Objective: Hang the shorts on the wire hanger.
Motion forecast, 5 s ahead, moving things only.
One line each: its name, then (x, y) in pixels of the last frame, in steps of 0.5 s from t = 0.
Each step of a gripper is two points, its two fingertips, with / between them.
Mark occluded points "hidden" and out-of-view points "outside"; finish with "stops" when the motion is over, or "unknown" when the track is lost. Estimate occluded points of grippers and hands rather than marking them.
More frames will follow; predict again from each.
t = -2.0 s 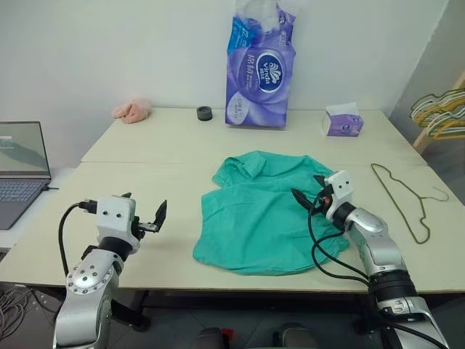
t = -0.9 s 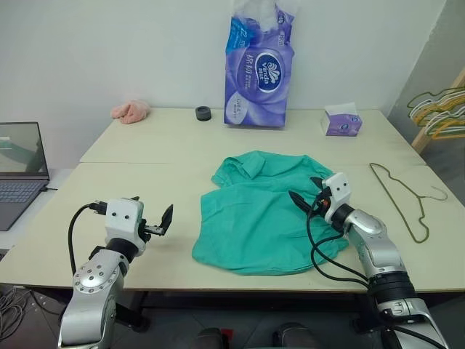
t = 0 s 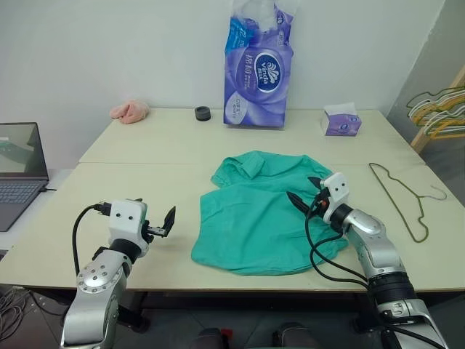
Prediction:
teal shorts: (267, 214) (267, 214) (267, 214) (267, 214) (267, 214) (267, 214) (264, 214) (261, 213) (253, 214) (250, 216) (246, 229)
green wire hanger: (408, 201) (408, 201) (408, 201) (408, 201) (408, 201) (408, 201) (400, 197) (397, 194) (386, 189) (382, 187) (380, 185)
left gripper: (142, 198)/(175, 206) (144, 198)/(177, 206) (145, 200)/(177, 207) (144, 202)/(177, 209) (144, 203)/(177, 211) (152, 202)/(183, 212) (169, 204)/(196, 220) (194, 232)/(210, 260) (205, 241)/(216, 267) (203, 267)/(208, 277) (200, 297)/(202, 300)
right gripper: (286, 191)/(307, 177) (284, 194)/(305, 178) (284, 196)/(304, 179) (283, 198)/(303, 181) (283, 198)/(302, 180) (282, 210)/(298, 187) (290, 233)/(298, 201) (317, 261)/(314, 226) (313, 265)/(308, 230) (305, 248)/(303, 235) (308, 257)/(307, 253)

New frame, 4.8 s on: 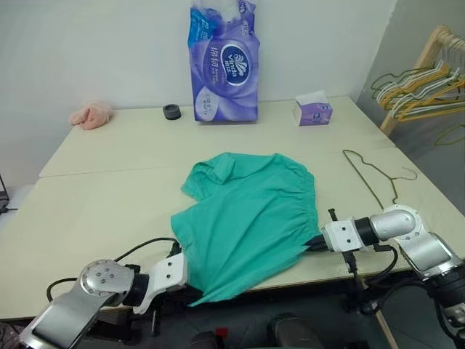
teal shorts: (246, 224) (248, 236) (247, 240) (248, 241) (242, 243) (240, 244) stops
green wire hanger: (381, 186) (379, 184) (379, 184) (381, 183) (372, 179) (370, 179) (372, 175) (332, 175) (282, 177) (241, 182) (239, 190)
left gripper: (201, 292)/(203, 295) (198, 305)/(200, 308) (209, 264)/(215, 297) (227, 207)/(241, 237) (244, 192)/(256, 225) (248, 191)/(259, 225) (245, 189)/(257, 222) (230, 187)/(244, 215) (213, 186)/(229, 207) (202, 189)/(218, 208) (210, 209)/(221, 233)
right gripper: (304, 248)/(304, 244) (312, 270)/(311, 266) (315, 260)/(305, 226) (339, 190)/(360, 174) (367, 190)/(392, 179) (374, 194)/(383, 189) (369, 195)/(373, 192) (341, 191)/(344, 188) (309, 185)/(310, 182) (281, 182)/(281, 180) (276, 185)/(276, 182)

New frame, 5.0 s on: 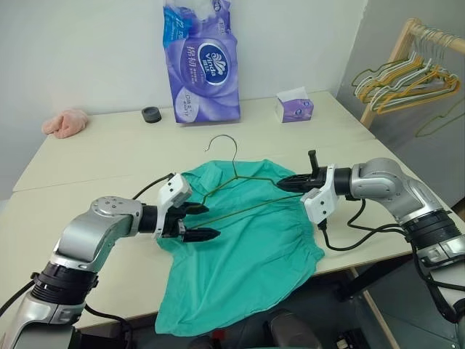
green wire hanger: (239, 190) (240, 197) (243, 198) (248, 203) (250, 205) (252, 208) (286, 212) (328, 217) (370, 221) (354, 220) (337, 217)
left gripper: (210, 209)/(221, 233) (214, 225)/(217, 228) (218, 226)/(219, 229) (219, 229)/(221, 231) (220, 229)/(221, 232) (221, 231)/(222, 234) (216, 222)/(219, 227) (209, 210)/(214, 219) (203, 198)/(209, 210) (202, 197)/(208, 209) (199, 195)/(205, 207)
right gripper: (276, 185)/(276, 182) (275, 185)/(275, 182) (286, 206)/(278, 182) (292, 219)/(286, 185) (286, 221)/(282, 200) (284, 219)/(284, 212) (310, 231)/(311, 227) (343, 248)/(344, 244) (376, 264)/(377, 261) (363, 261)/(364, 259) (345, 254)/(346, 252)

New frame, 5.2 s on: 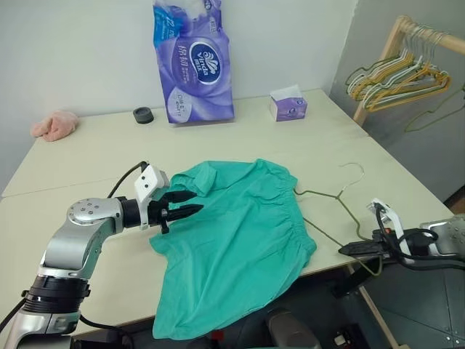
teal shorts: (231, 245) (230, 243) (230, 241) (224, 230) (220, 239) (221, 242) stops
green wire hanger: (331, 215) (311, 201) (297, 185) (264, 152) (245, 167) (242, 173) (240, 177) (238, 178) (234, 173) (232, 175) (231, 170)
left gripper: (198, 194)/(204, 206) (195, 189)/(202, 201) (194, 185)/(201, 196) (177, 153)/(190, 167) (184, 132)/(197, 163) (196, 161)/(201, 182) (201, 183)/(204, 192) (203, 198)/(205, 199) (200, 199)/(202, 200) stops
right gripper: (338, 252)/(339, 249) (314, 232)/(314, 230) (294, 211)/(295, 209) (275, 192)/(276, 190) (269, 201)/(270, 198) (270, 200)/(271, 198) (270, 200)/(271, 197) (277, 202)/(279, 189) (303, 209)/(307, 179) (281, 231)/(294, 214) (274, 226)/(285, 217)

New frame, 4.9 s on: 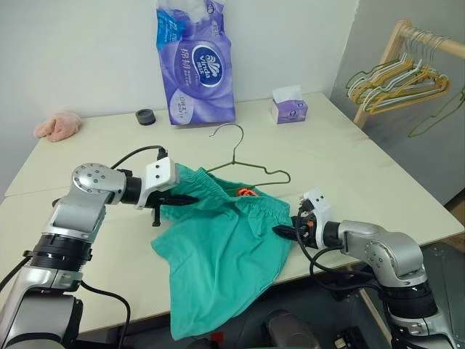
teal shorts: (220, 246) (224, 242) (229, 239) (229, 237) (231, 236) (233, 238) (232, 238) (232, 238) (233, 237) (240, 239) (246, 240)
green wire hanger: (232, 173) (227, 165) (222, 177) (227, 188) (231, 192) (232, 195) (231, 195) (229, 195) (228, 194) (238, 192) (246, 191)
left gripper: (198, 199)/(200, 201) (192, 196)/(194, 198) (185, 209)/(186, 211) (186, 211)/(188, 213) (190, 211)/(191, 213) (192, 214)/(193, 216) (192, 212)/(194, 215) (191, 208)/(195, 211) (185, 193)/(196, 211) (182, 188)/(194, 212) (181, 183)/(190, 212)
right gripper: (272, 229)/(286, 217) (283, 213)/(284, 211) (289, 199)/(290, 196) (277, 188)/(279, 185) (269, 197)/(272, 187) (279, 209)/(281, 183) (275, 214)/(276, 193) (269, 214)/(271, 204) (266, 213)/(267, 210) (277, 215)/(279, 212) (287, 216)/(288, 213)

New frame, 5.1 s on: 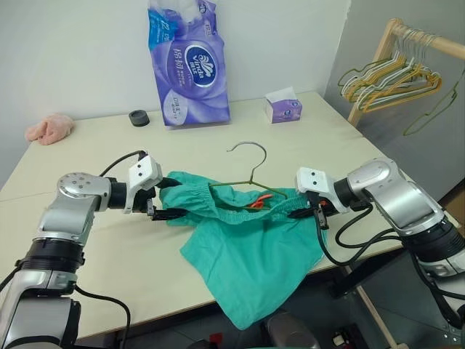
teal shorts: (246, 240) (248, 240) (250, 239) (249, 238) (249, 238) (254, 234) (274, 231) (327, 226) (388, 185) (417, 163) (440, 161)
green wire hanger: (247, 191) (250, 192) (254, 190) (256, 185) (258, 180) (268, 175) (307, 176) (377, 178) (444, 128) (464, 108) hidden
left gripper: (182, 183)/(189, 212) (179, 188)/(181, 203) (171, 191)/(174, 196) (160, 188)/(167, 197) (149, 185)/(160, 197) (149, 184)/(164, 199) (213, 178)/(225, 205) (268, 175)/(275, 207) (313, 161)/(323, 197) (336, 145)/(346, 185) (365, 139)/(376, 182)
right gripper: (287, 216)/(288, 213) (291, 218)/(292, 215) (297, 219)/(299, 216) (297, 218)/(299, 215) (297, 217)/(299, 214) (301, 216)/(303, 214) (325, 226)/(326, 224) (378, 235)/(380, 233) (427, 195)/(429, 192) outside outside

